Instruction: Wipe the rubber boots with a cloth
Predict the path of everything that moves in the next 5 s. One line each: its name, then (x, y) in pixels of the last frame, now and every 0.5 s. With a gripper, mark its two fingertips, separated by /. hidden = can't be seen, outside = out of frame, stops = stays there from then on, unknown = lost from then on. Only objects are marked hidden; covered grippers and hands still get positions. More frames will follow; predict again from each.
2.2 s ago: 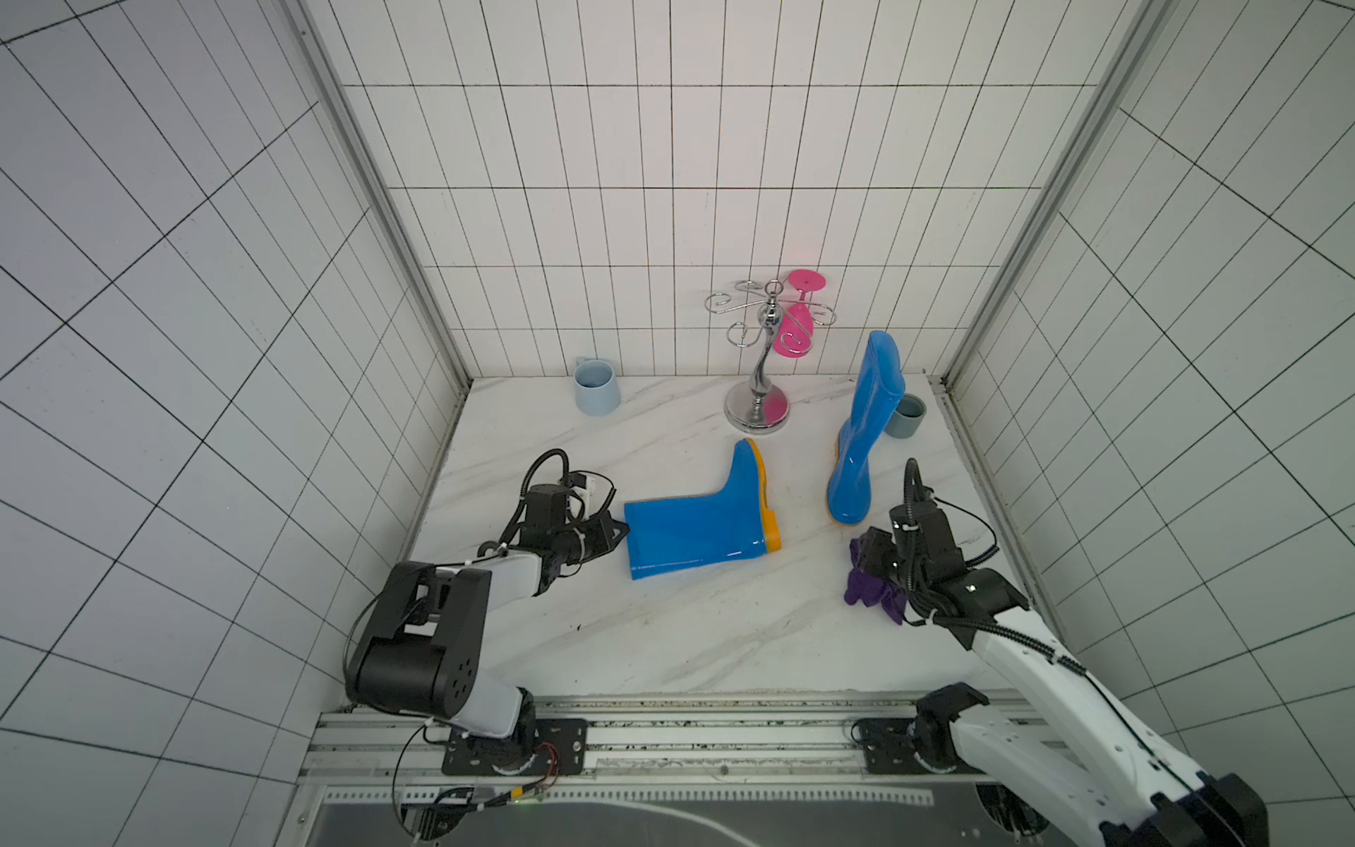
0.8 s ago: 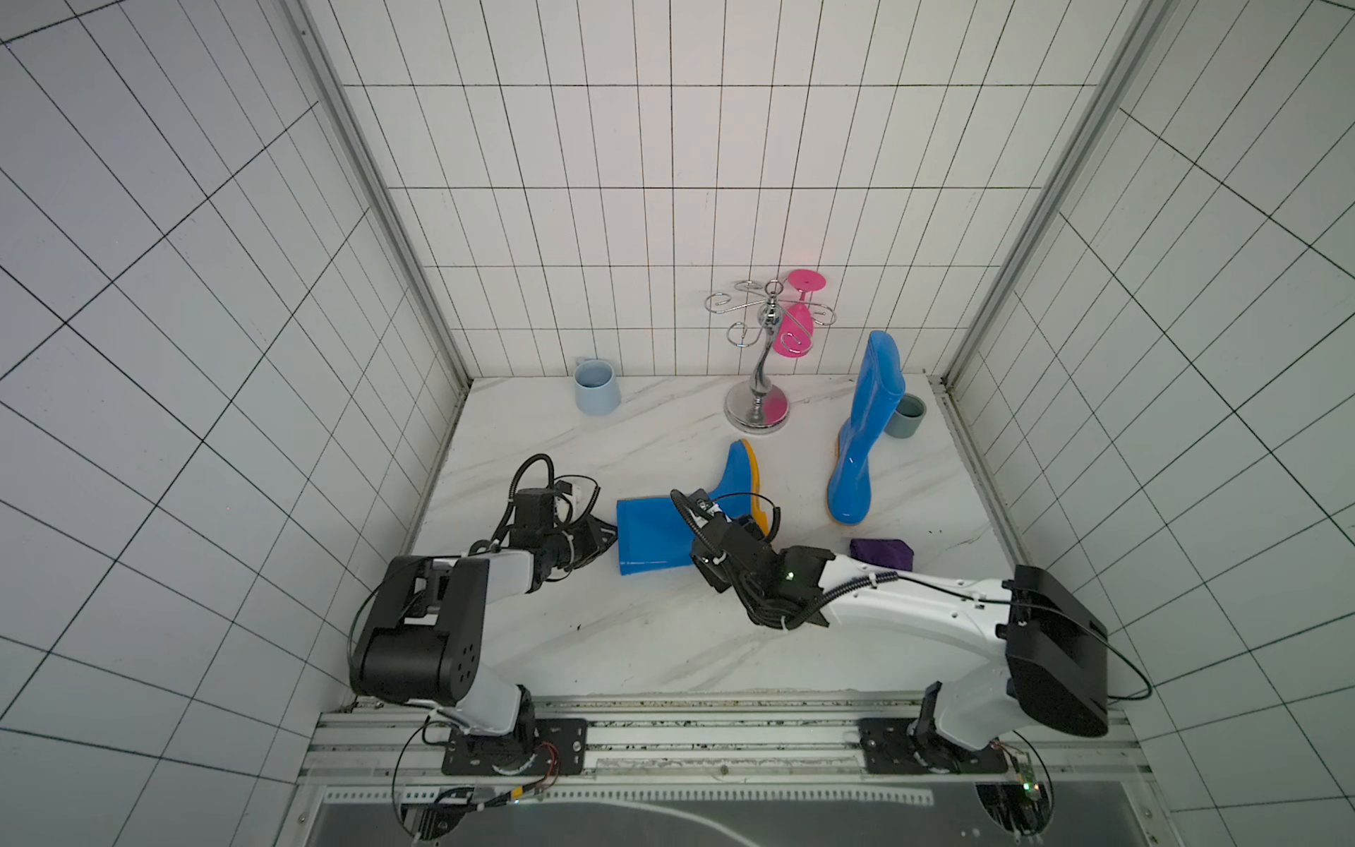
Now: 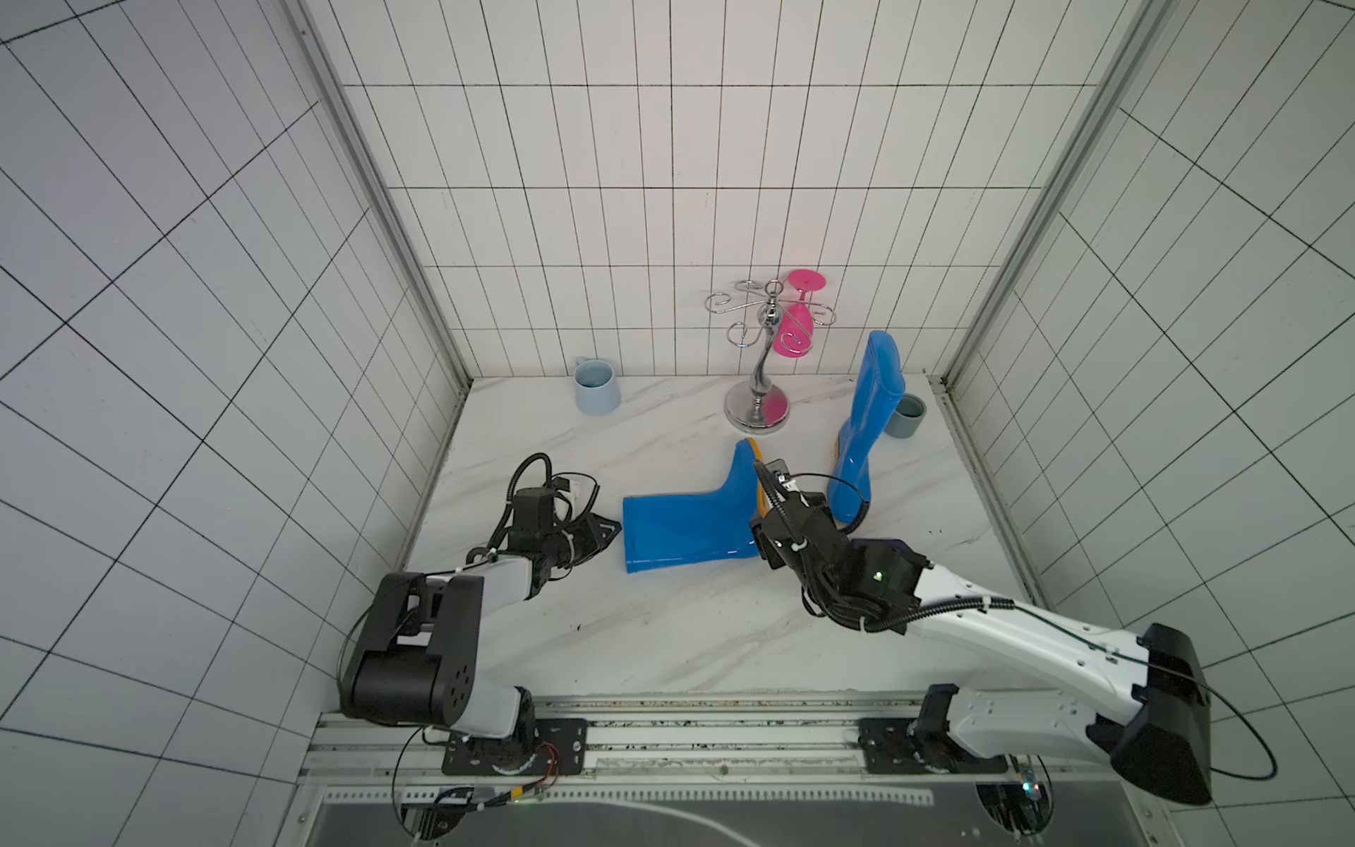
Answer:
blue rubber boot with orange sole: (709, 519) (709, 519) (709, 519) (677, 510) (595, 487) (583, 523) (653, 544) (689, 558) (701, 553) stops
robot's left gripper: (613, 532)/(620, 527) (622, 539)/(629, 534) (638, 537)/(643, 533) (626, 498)/(627, 497) (582, 462)/(583, 462) (639, 495)/(640, 495) (731, 551)/(732, 552) (771, 588)/(772, 589) (784, 564)/(785, 565) (785, 550)/(797, 556) (731, 483)/(745, 486)
robot's right gripper: (759, 511)/(799, 495) (770, 509)/(811, 494) (777, 509)/(818, 495) (800, 501)/(843, 491) (827, 498)/(873, 491) (836, 501)/(882, 493) (845, 499)/(892, 493) (875, 497)/(925, 496) stops

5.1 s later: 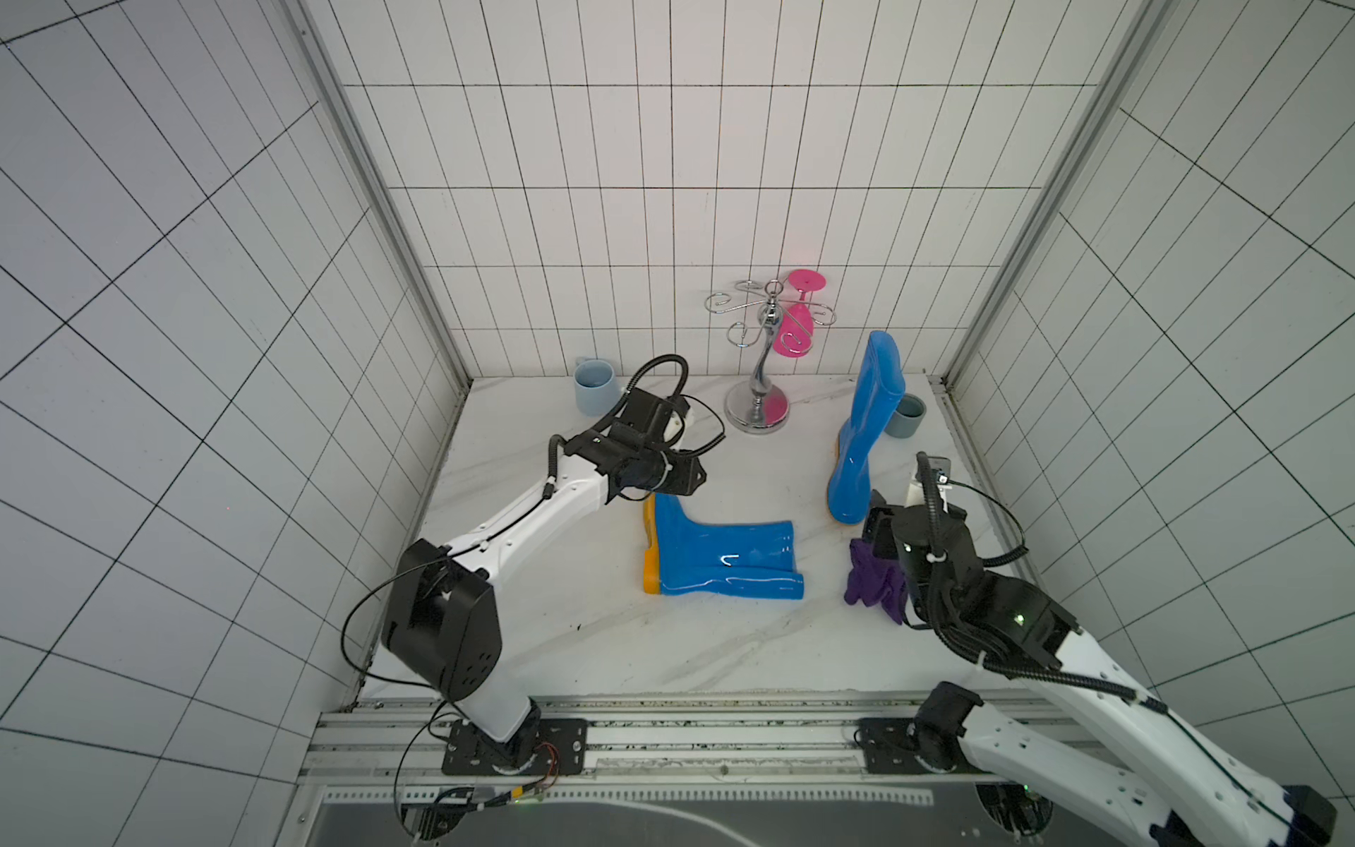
purple cloth: (877, 578) (877, 578) (877, 578) (870, 574) (864, 548) (832, 551) (739, 517) (679, 511) (680, 524) (710, 539) (772, 545)
robot's left gripper: (694, 478)/(708, 479) (650, 521)/(663, 520) (644, 521)/(657, 519) (632, 517)/(645, 515) (641, 538)/(654, 536) (649, 537)/(655, 536) stops
robot's right gripper: (874, 494)/(926, 499) (866, 528)/(911, 541) (862, 556)/(901, 573) (869, 563)/(879, 567) (868, 545)/(871, 546) (833, 551)/(837, 552) (736, 514)/(739, 513) (678, 509)/(681, 508) (672, 525)/(675, 524) (704, 544)/(707, 544) (781, 548)/(784, 548)

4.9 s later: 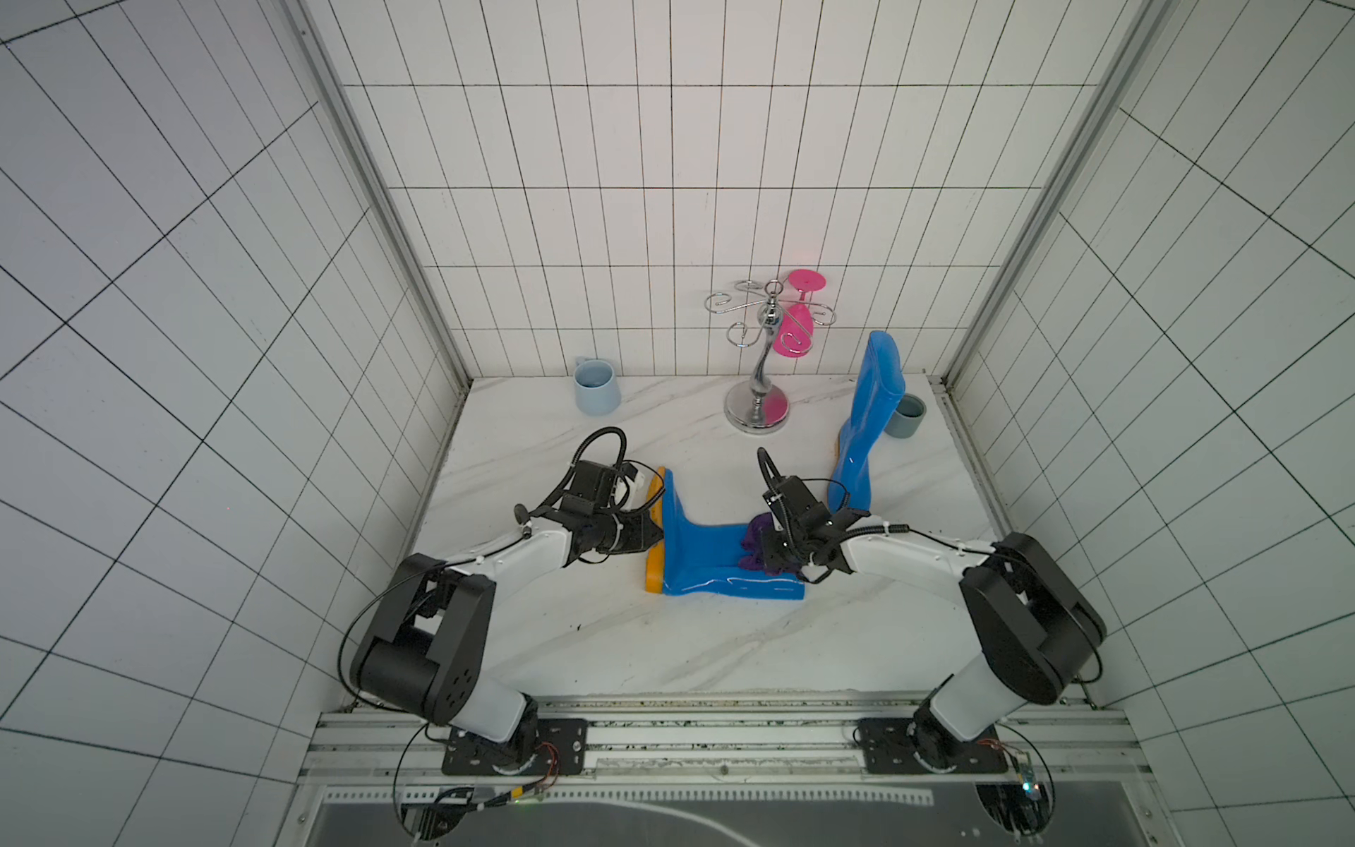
purple cloth: (764, 544) (805, 546) (730, 534) (686, 544) (714, 565) (800, 561) (716, 546) (680, 589) (716, 590) (752, 592) (765, 584)
robot's right gripper: (768, 548)/(772, 548) (805, 550)/(808, 550) (715, 531)/(719, 530) (673, 540)/(676, 539) (713, 565)/(716, 564) (800, 563)/(803, 563) (717, 541)/(721, 540) (678, 580)/(682, 578) (734, 589)/(738, 588) (798, 589)/(802, 588) (759, 556)/(764, 555)

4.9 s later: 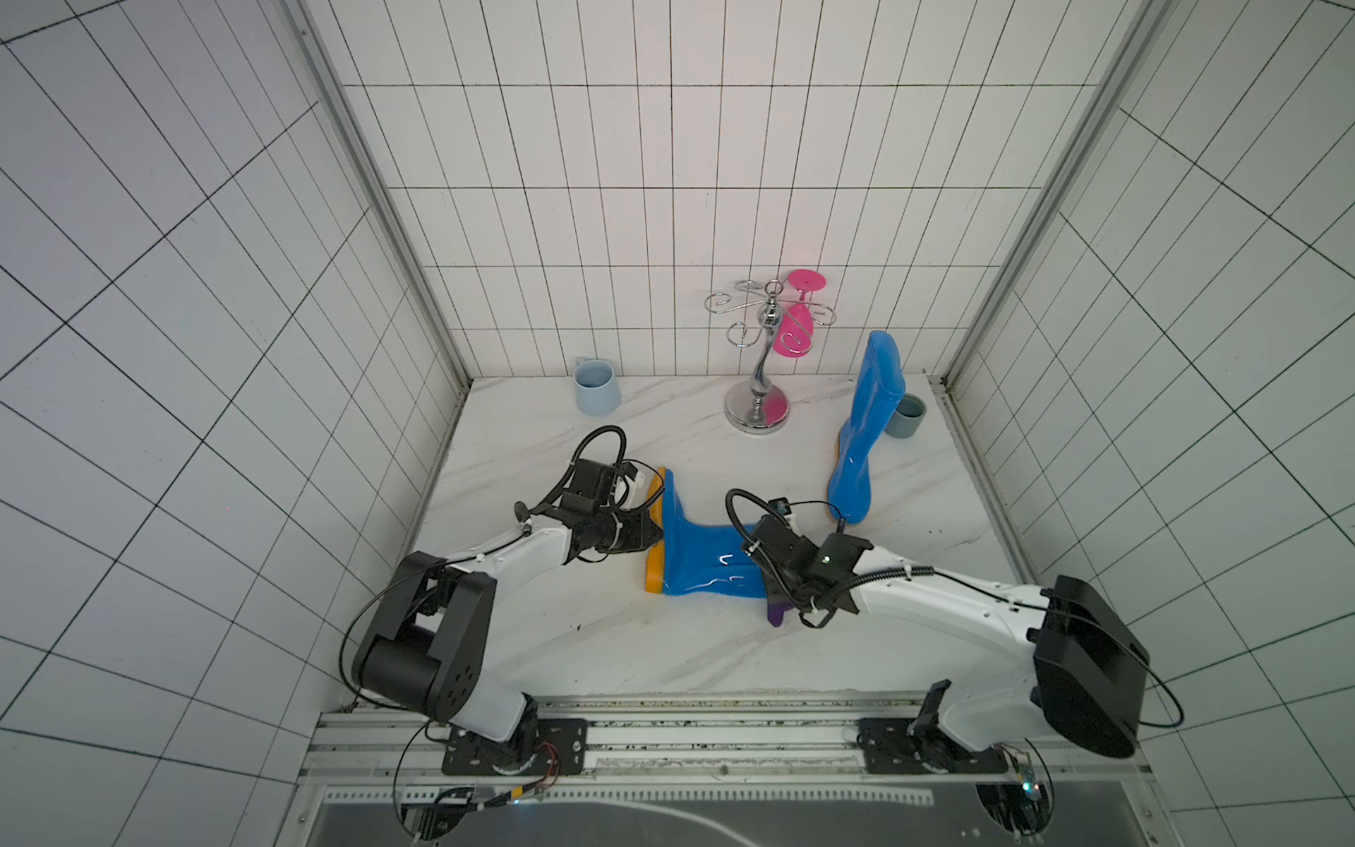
purple cloth: (781, 593) (701, 554) (667, 569) (669, 553) (676, 538) (677, 517) (673, 490) (673, 472) (677, 487) (682, 502) (694, 512)
robot's right gripper: (784, 572)/(788, 571) (699, 551)/(702, 550) (666, 565)/(669, 563) (669, 545)/(672, 544) (672, 535)/(675, 534) (676, 512)/(679, 511) (674, 471)/(677, 470) (672, 460)/(675, 460) (675, 483)/(679, 482) (677, 502)/(680, 502) (692, 517)/(695, 516)

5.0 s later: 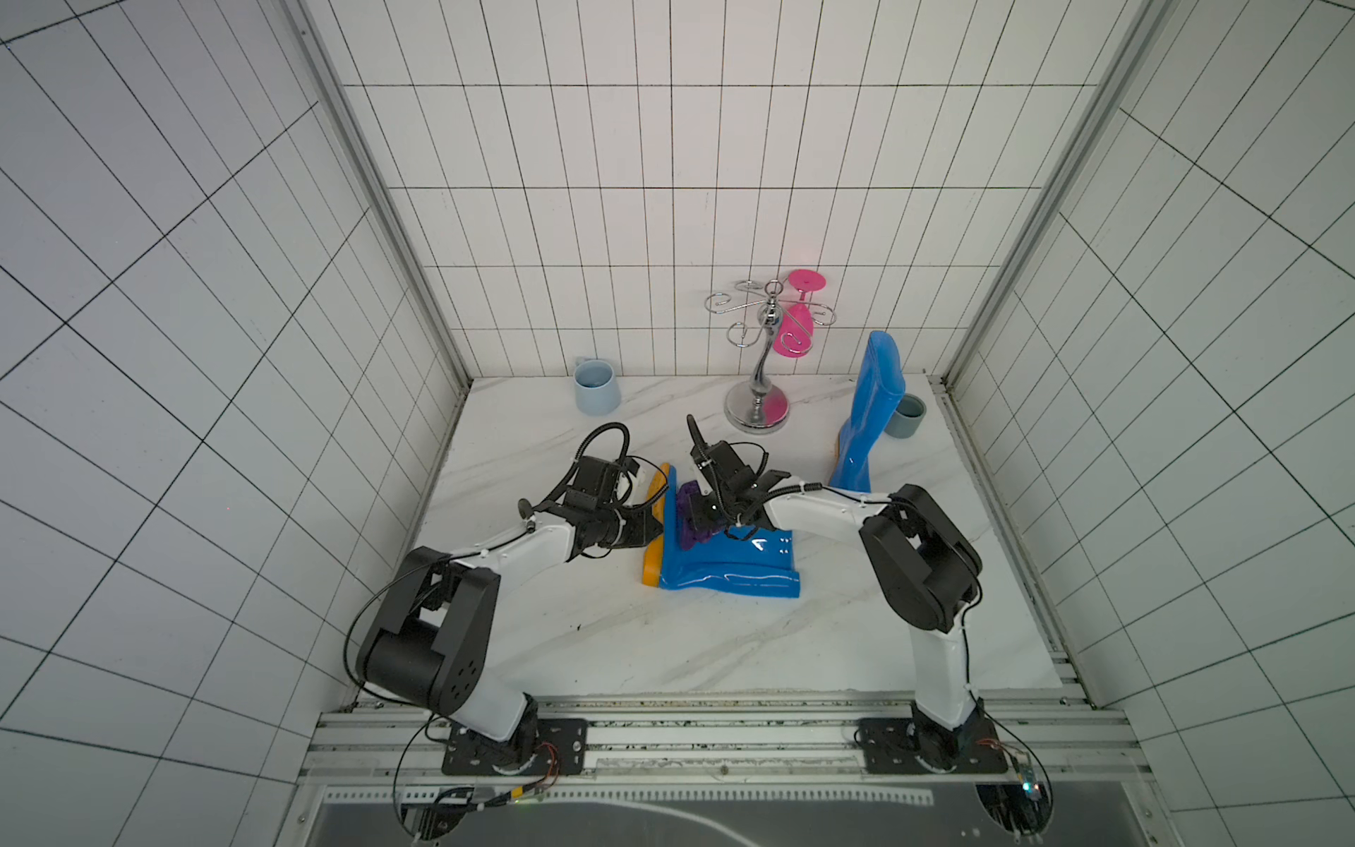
purple cloth: (694, 512) (733, 521) (790, 527) (860, 546) (892, 573) (887, 587) (887, 587) hidden hidden hidden (887, 587)
robot's right gripper: (692, 517)/(695, 516) (736, 520)/(739, 519) (792, 525)/(795, 524) (863, 536)/(867, 536) (887, 550)/(911, 559) (867, 519)/(898, 529) (804, 554)/(830, 566) (788, 574)/(808, 591) (786, 575)/(801, 596) (783, 579)/(798, 602) (776, 575)/(790, 598)

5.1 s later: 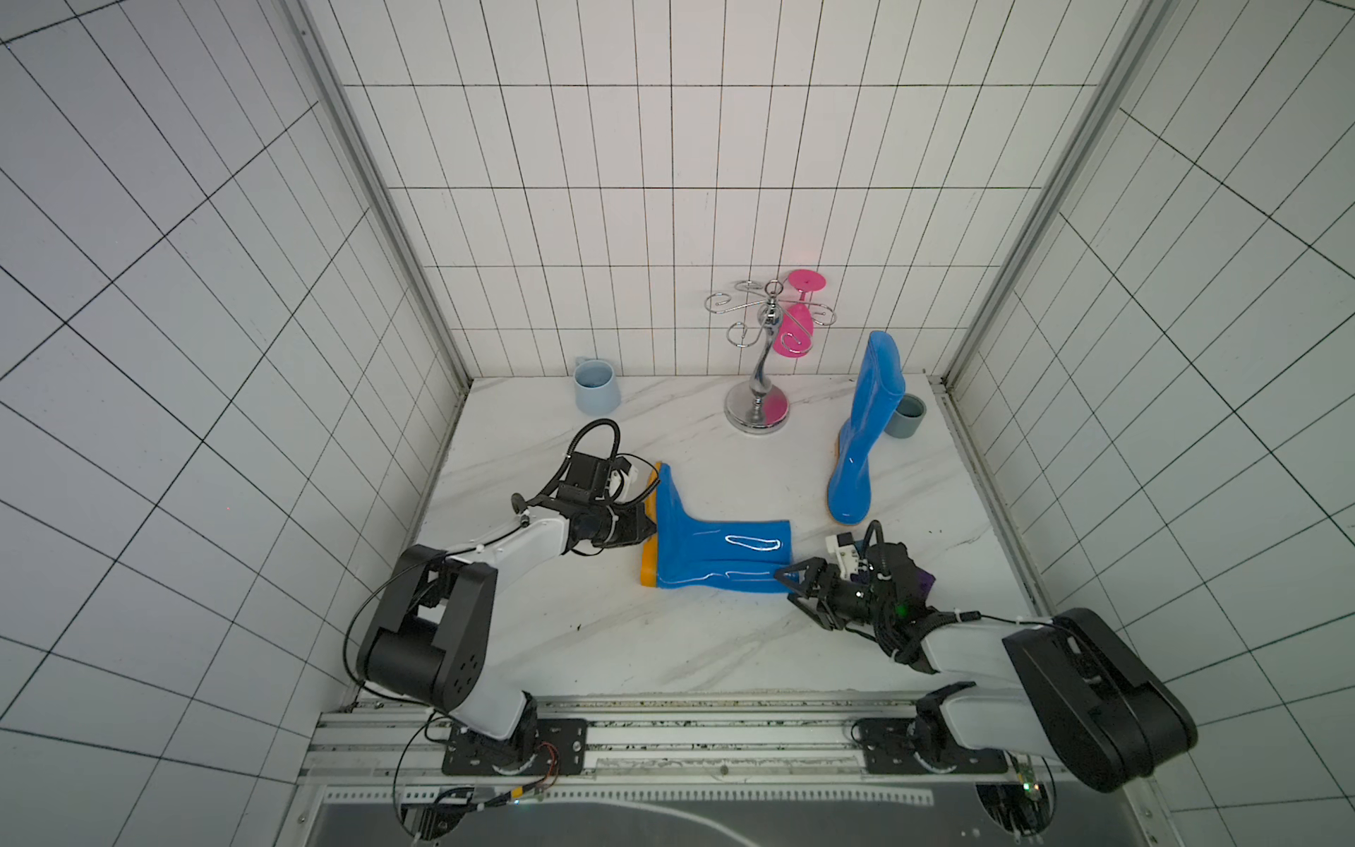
blue rubber boot with orange sole: (707, 546) (707, 546) (707, 546) (706, 532) (703, 500) (735, 461) (765, 470) (773, 479) (776, 488) (761, 536) (750, 545)
robot's left gripper: (649, 530)/(652, 530) (648, 530)/(652, 530) (648, 530)/(652, 530) (642, 528)/(649, 527) (625, 532)/(634, 530) (624, 529)/(634, 527) (631, 523)/(641, 519) (648, 518)/(658, 514) (679, 498)/(688, 495) (689, 468)/(699, 465) (719, 498)/(728, 496)
robot's right gripper: (775, 574)/(788, 597) (774, 558)/(787, 579) (771, 550)/(779, 561) (781, 541)/(782, 542) (769, 473)/(771, 473) (773, 433)/(775, 432) (780, 443)/(782, 442) (792, 452)/(794, 451) (798, 462)/(800, 461) (780, 508)/(782, 506) (779, 516)/(781, 514)

